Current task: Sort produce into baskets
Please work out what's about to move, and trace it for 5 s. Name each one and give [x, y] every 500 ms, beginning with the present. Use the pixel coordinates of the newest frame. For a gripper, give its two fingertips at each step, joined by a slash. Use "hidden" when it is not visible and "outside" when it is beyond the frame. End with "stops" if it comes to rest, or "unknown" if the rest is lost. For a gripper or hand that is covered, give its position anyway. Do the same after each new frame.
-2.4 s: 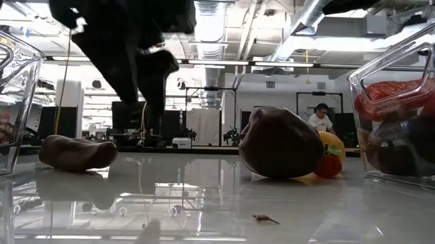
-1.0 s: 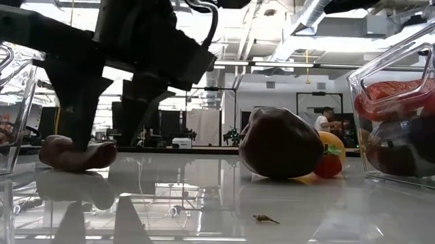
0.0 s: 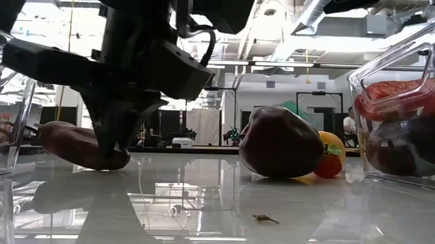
reddish-brown sweet potato: [83, 147] [175, 91] [246, 50] [285, 32] [325, 15] [335, 12] [335, 13] [344, 7] [387, 9] hidden hidden
robot's left gripper: [117, 152]/[109, 154] [203, 71]/[202, 72] [271, 31]/[271, 31] outside outside outside outside outside [270, 35]/[272, 33] [260, 37]/[263, 36] [241, 39]/[244, 37]
robot's right gripper: outside/[324, 11] [337, 6]/[328, 13] [314, 48]/[311, 52] [303, 37]/[304, 43] [301, 15]/[299, 25] [298, 14]/[298, 24] [297, 17]/[299, 23] [299, 18]/[300, 23] outside outside outside

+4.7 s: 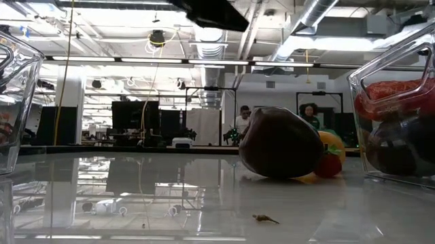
green lime: hidden hidden hidden hidden hidden hidden hidden hidden hidden [273, 85] [258, 66]
robot's left gripper: [246, 31]/[248, 28] [242, 38]/[244, 36] [242, 39]/[244, 36] [240, 48]/[242, 42] [230, 56]/[232, 52] [215, 72]/[217, 70] [212, 76]/[214, 75] [212, 76]/[214, 75] [212, 76]/[214, 75] [213, 75]/[215, 73] [222, 67]/[225, 48]
robot's right gripper: outside outside outside [351, 58]/[346, 68] [279, 115]/[277, 118] [274, 132]/[276, 133] [281, 149]/[283, 149] [283, 149]/[284, 149] [284, 124]/[283, 125] [276, 80]/[274, 87] [254, 42]/[251, 54]

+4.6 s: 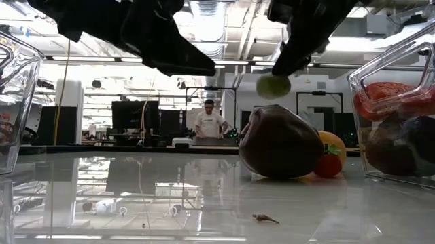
green lime: [273, 85] [253, 60] [233, 70] [204, 151] [160, 153] [157, 153] [142, 143] [90, 107] [39, 71] hidden hidden
robot's left gripper: [215, 73]/[215, 68] [224, 68]/[228, 43] [230, 58]/[234, 24] [216, 68]/[217, 52] [191, 85]/[173, 75] [176, 126]/[140, 122] [167, 158]/[135, 164] [163, 108]/[147, 105] [66, 5]/outside outside [192, 54]/[192, 31]
robot's right gripper: [272, 74]/[270, 82] [249, 32]/[245, 43] [240, 21]/[237, 30] [254, 48]/[251, 54] [273, 34]/[271, 43] [275, 27]/[272, 37] [275, 28]/[272, 38] [279, 32]/[276, 41] [292, 37]/[287, 44] [304, 19]/[299, 29] [304, 20]/[299, 30]

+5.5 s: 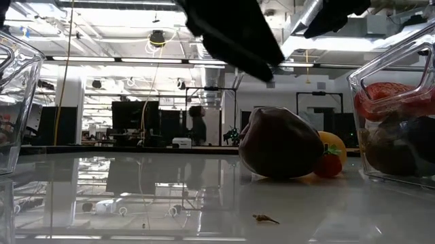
dark red apple: [280, 143] [232, 107] [184, 70] [83, 28] [2, 35] [3, 119] stops
bright yellow lemon: hidden hidden [281, 150] [281, 150] [281, 150] [281, 150] [282, 151] [282, 152] [243, 131] [144, 79] [45, 26]
robot's left gripper: [271, 79]/[280, 66] [279, 132]/[290, 143] [226, 113]/[223, 114] outside outside [171, 27]/[172, 5] [256, 95]/[267, 88] [279, 138]/[294, 145] [276, 145]/[283, 149] [233, 82]/[233, 75] outside
robot's right gripper: [309, 27]/[304, 36] [309, 28]/[304, 37] [309, 30]/[305, 39] [310, 31]/[305, 40] [308, 30]/[304, 39] [311, 38]/[307, 48] [331, 33]/[327, 45] [340, 29]/[334, 41] [339, 28]/[334, 41] [340, 27]/[334, 39] [339, 17]/[333, 30]

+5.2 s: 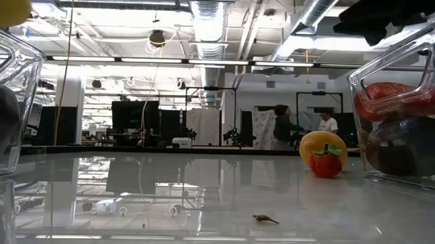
small red tomato: [326, 163] [326, 163] [326, 163] [326, 163] [326, 163] [326, 163] [327, 164] [327, 164] [310, 146] [285, 123] hidden
robot's left gripper: outside [33, 14]/outside [182, 46]/[186, 23] [220, 65]/[229, 42] [251, 64]/[263, 35] [310, 121]/[332, 119] [312, 155]/[339, 163] [317, 156]/[335, 160] [322, 158]/[330, 160] [260, 89]/[259, 82] outside

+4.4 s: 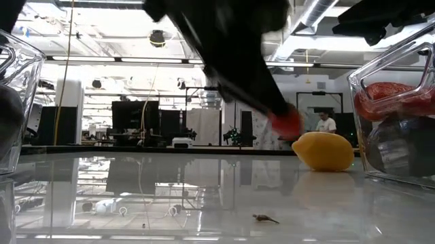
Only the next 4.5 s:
orange-yellow lemon: [324, 151] [324, 151] [324, 151] [324, 151] [324, 151] [324, 151] [314, 135] [244, 86] [97, 19] [15, 19]
robot's left gripper: [285, 122]/[286, 118] outside outside [136, 40]/[130, 21] [256, 110]/[263, 107] [304, 123]/[327, 123] [319, 153]/[335, 158] [264, 108]/[263, 93] [117, 17]/outside outside
robot's right gripper: [337, 19]/[332, 31] [338, 20]/[332, 32] [337, 19]/[332, 32] [337, 19]/[331, 31] [337, 20]/[331, 32] [337, 28]/[332, 39] [337, 28]/[332, 39] [337, 28]/[332, 39] [337, 27]/[332, 39] [333, 24]/[329, 35]

